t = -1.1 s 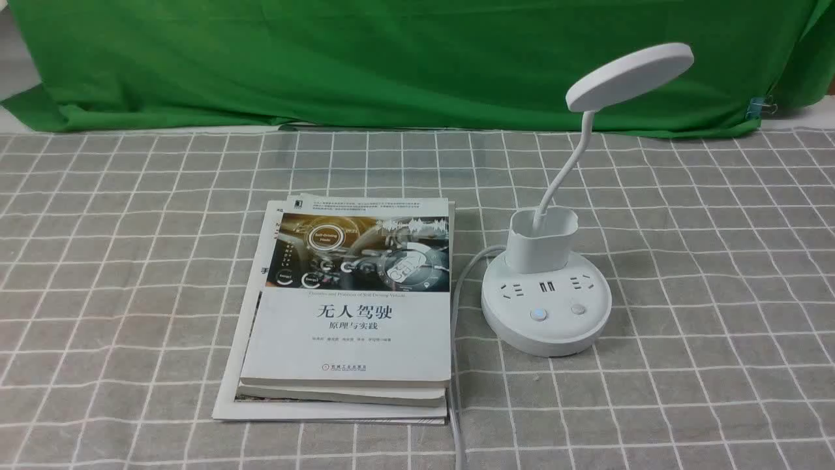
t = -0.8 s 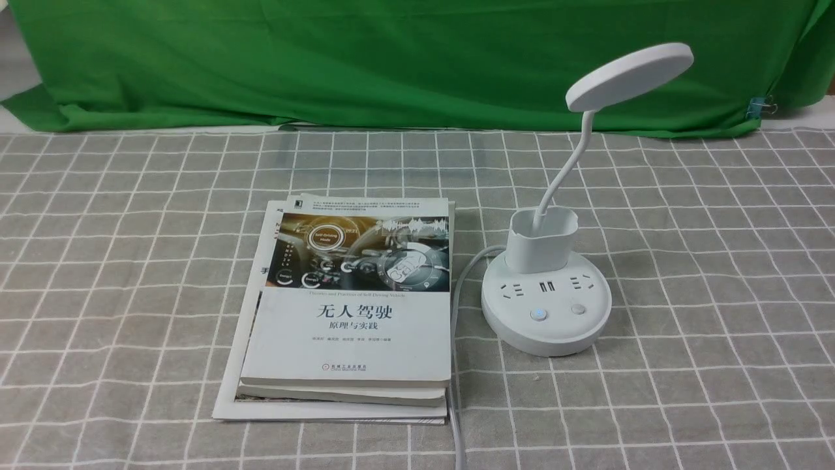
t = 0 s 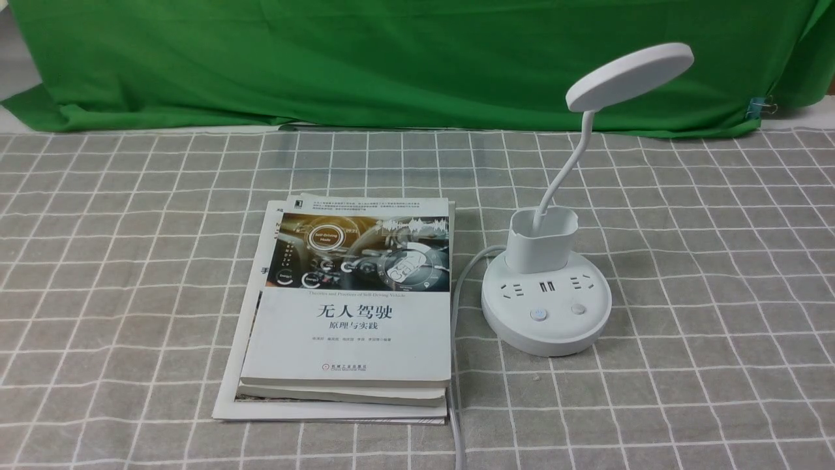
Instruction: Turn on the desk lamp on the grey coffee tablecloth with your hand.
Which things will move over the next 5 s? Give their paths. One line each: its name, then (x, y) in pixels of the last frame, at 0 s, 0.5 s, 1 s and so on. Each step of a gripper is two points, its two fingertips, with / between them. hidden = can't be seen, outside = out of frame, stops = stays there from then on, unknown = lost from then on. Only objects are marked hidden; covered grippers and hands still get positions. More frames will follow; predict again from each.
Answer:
robot's right gripper: outside outside outside (758, 333)/(762, 332) (611, 291)/(615, 290) (580, 287)/(583, 286) (574, 300)/(576, 299) (616, 272)/(620, 271) (726, 364)/(729, 362) (807, 318)/(811, 317) outside

